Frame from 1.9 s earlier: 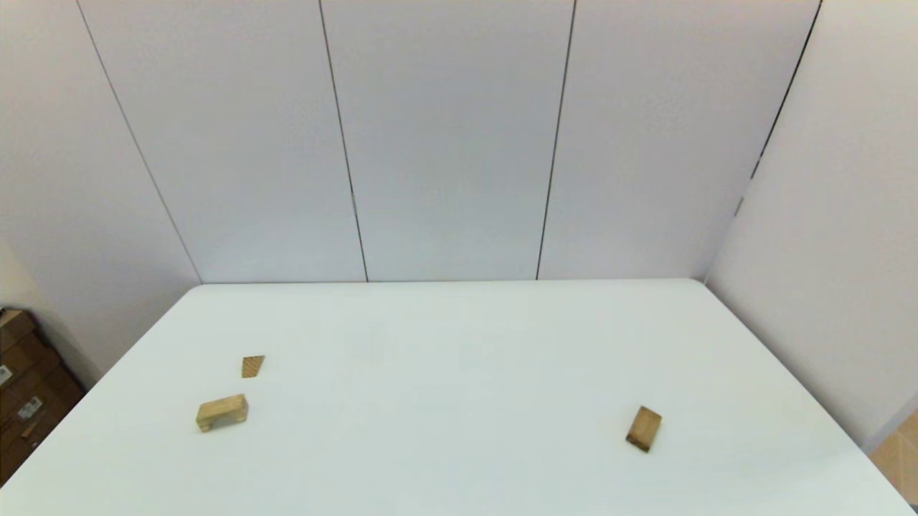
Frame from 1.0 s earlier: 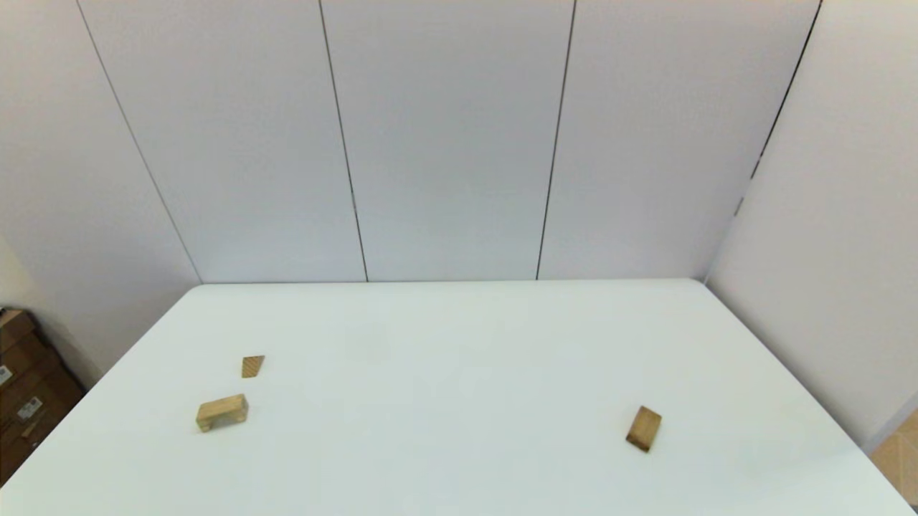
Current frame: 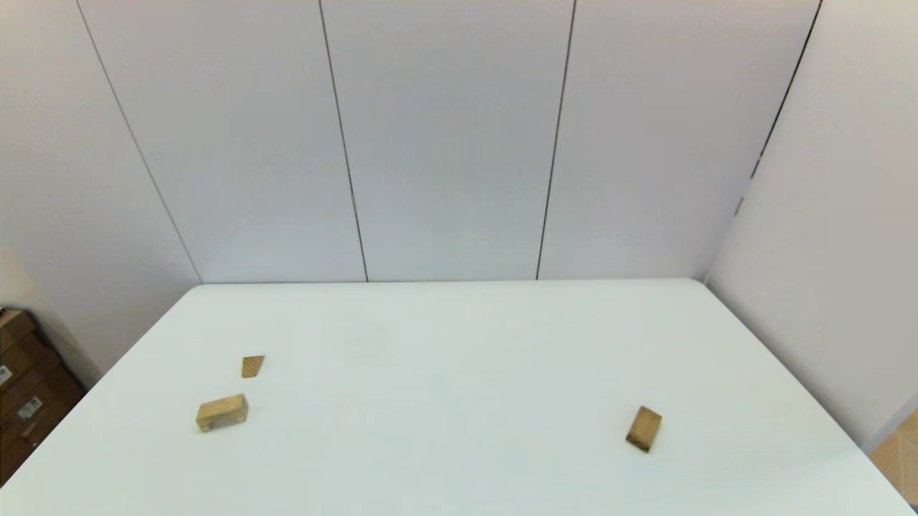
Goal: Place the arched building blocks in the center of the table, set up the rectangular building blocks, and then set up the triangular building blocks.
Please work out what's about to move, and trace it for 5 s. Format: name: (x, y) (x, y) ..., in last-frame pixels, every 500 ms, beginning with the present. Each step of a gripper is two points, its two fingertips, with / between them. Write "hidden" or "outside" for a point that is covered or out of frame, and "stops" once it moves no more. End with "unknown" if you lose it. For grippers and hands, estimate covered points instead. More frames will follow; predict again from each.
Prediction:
robot's left gripper: outside outside outside outside/(97, 499) (63, 477)/(160, 457) (82, 480)/(176, 459) (103, 453)/(191, 437) (101, 415)/(170, 433) (118, 384)/(170, 411) (154, 364)/(187, 404) (195, 379)/(213, 427)

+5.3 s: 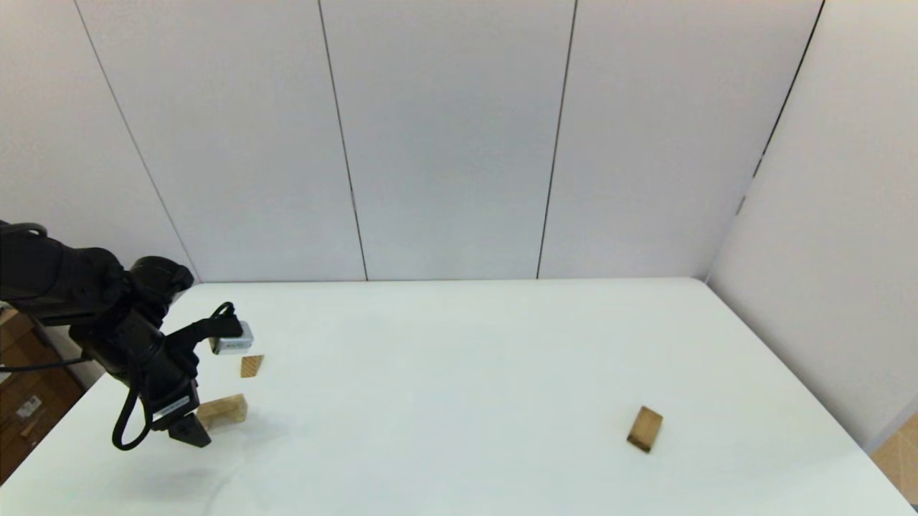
arched wooden block: (222, 413) (222, 413) (222, 413) (222, 413) (222, 413) (222, 413) (222, 413) (221, 415) (231, 400) (270, 366) (345, 361)
robot's left gripper: (196, 389)/(210, 440) (202, 389)/(212, 440) (214, 391)/(223, 440) (224, 394)/(231, 444) (225, 395)/(232, 445) (225, 395)/(232, 444) (226, 399)/(232, 437) (227, 412)/(229, 425) (229, 401)/(231, 415) (272, 365)/(273, 379) (341, 357)/(342, 371)

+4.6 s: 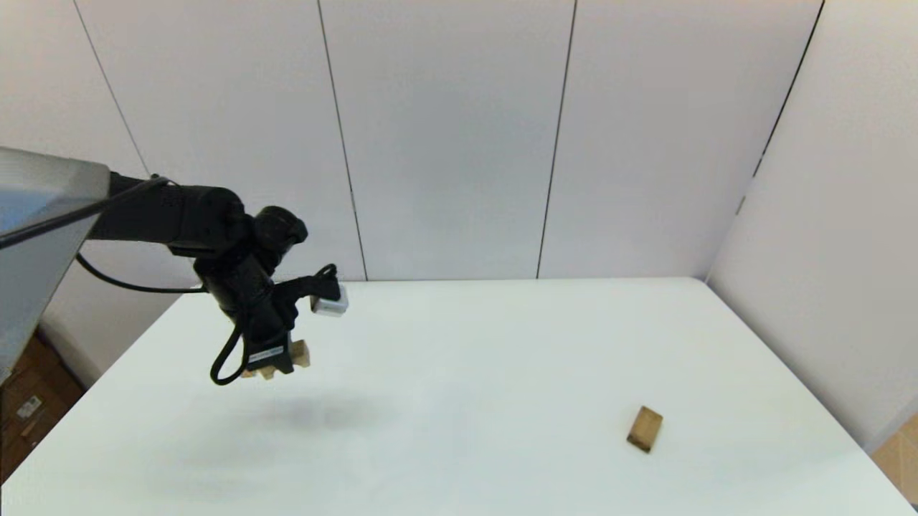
arched wooden block: (283, 360) (361, 361) (395, 388) (421, 413) (432, 427) (434, 434) stops
robot's left gripper: (284, 358)/(285, 372) (356, 357)/(358, 371) (414, 383)/(416, 399) (421, 408)/(421, 424) (434, 422)/(433, 439) (435, 428)/(434, 445) (436, 432)/(434, 449) (440, 431)/(439, 447) (441, 427)/(439, 444) (441, 425)/(439, 445) (442, 413)/(439, 459)

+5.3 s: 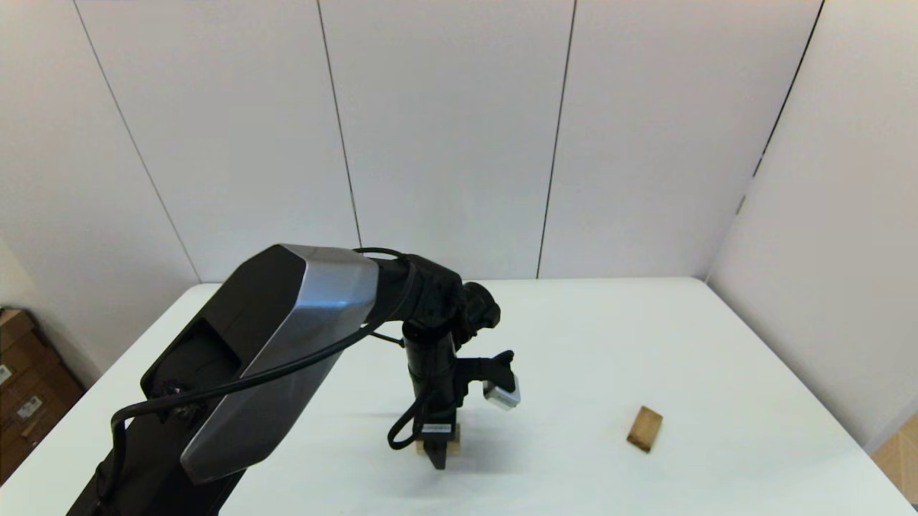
robot's left gripper: (442, 409)/(439, 463) (442, 400)/(439, 459) (431, 346)/(439, 405) (352, 308)/(380, 360) (269, 297)/(329, 326) (193, 314)/(267, 342) (52, 392)/(153, 412) outside/(27, 495) outside outside outside

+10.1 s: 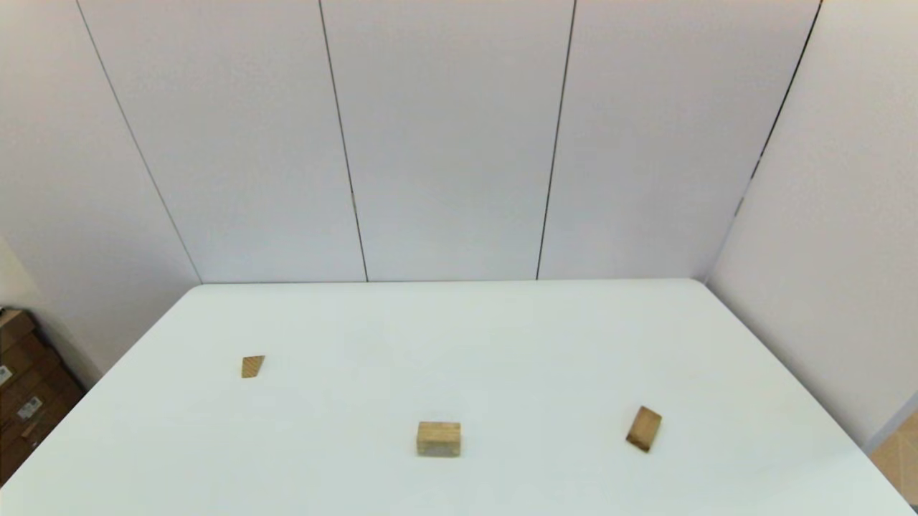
robot's right gripper: outside outside outside (676, 463)/(777, 507) (638, 422)/(722, 465) (620, 410)/(693, 450) (620, 404)/(688, 443) (616, 407)/(683, 445) (615, 411)/(682, 449) (638, 428)/(655, 438) (638, 427)/(653, 435)

